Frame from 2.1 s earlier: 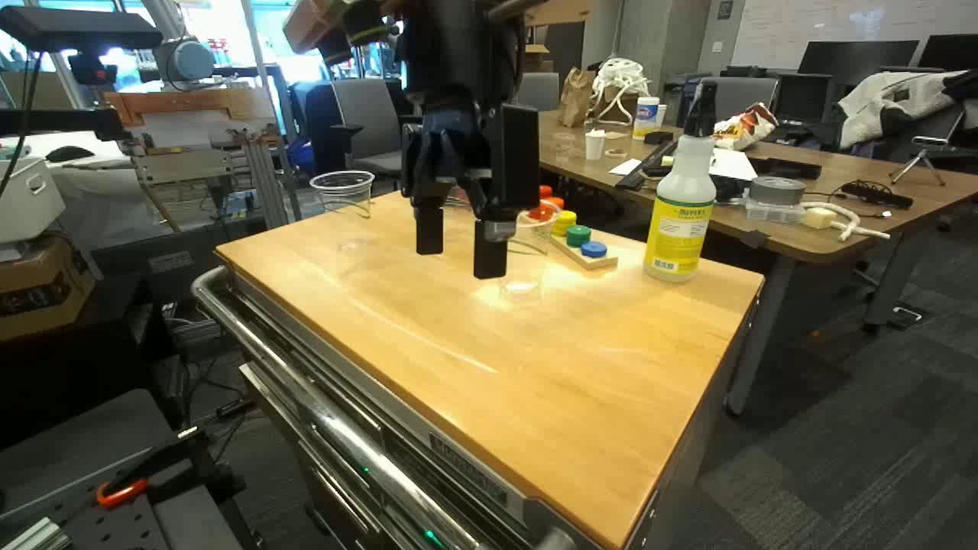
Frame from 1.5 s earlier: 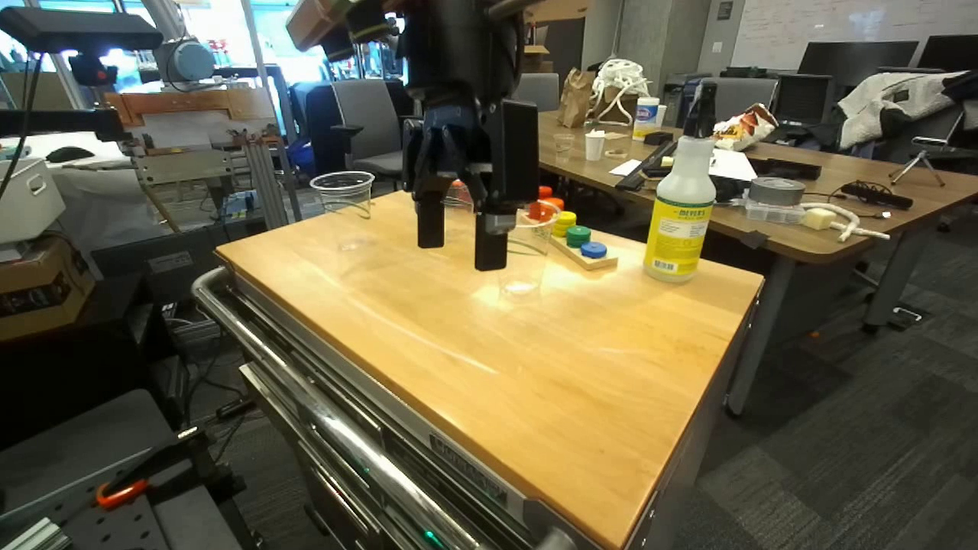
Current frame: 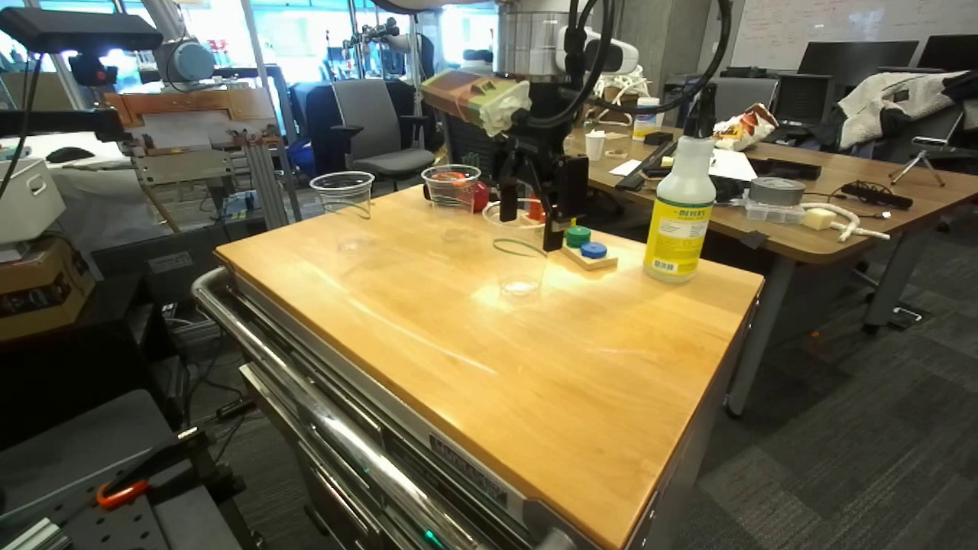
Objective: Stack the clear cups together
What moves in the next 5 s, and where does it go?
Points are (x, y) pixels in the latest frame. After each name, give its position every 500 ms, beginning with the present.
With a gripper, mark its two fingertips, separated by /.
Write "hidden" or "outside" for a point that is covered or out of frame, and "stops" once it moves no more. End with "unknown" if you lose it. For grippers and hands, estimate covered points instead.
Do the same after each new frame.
clear plastic cup: (520, 249) (520, 249) (522, 252) (509, 225) (498, 160) (481, 125) (465, 141) (462, 172) (462, 200) stops
black robot gripper: (509, 220)/(553, 249) (532, 239)/(557, 256) (539, 249)/(549, 254) (525, 219)/(531, 222) (511, 150)/(518, 153) (492, 114)/(498, 117) (475, 129)/(481, 133) (467, 155)/(477, 160) (463, 177)/(479, 185) (461, 174)/(493, 184) (460, 172)/(506, 185)

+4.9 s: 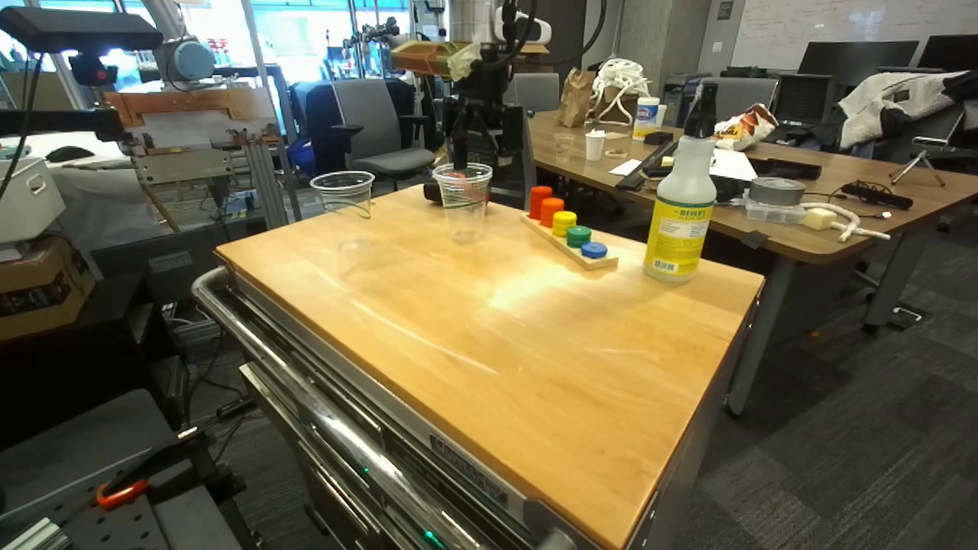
clear plastic cup: (463, 202) (462, 202) (460, 203) (461, 204) (431, 159) (387, 90) (353, 91) (341, 125) (330, 139) (319, 153) (331, 170)
clear plastic cup: (463, 206) (462, 207) (460, 208) (461, 209) (432, 164) (388, 96) (353, 98) (343, 131) (332, 146) (320, 159) (332, 176)
black robot gripper: (460, 171)/(506, 183) (461, 183)/(500, 194) (468, 203)/(480, 211) (468, 202)/(475, 206) (439, 153)/(445, 156) (396, 80)/(402, 83) (359, 77)/(365, 79) (353, 112)/(360, 115) (345, 131)/(352, 133) (337, 149)/(343, 150) (338, 157)/(356, 161)

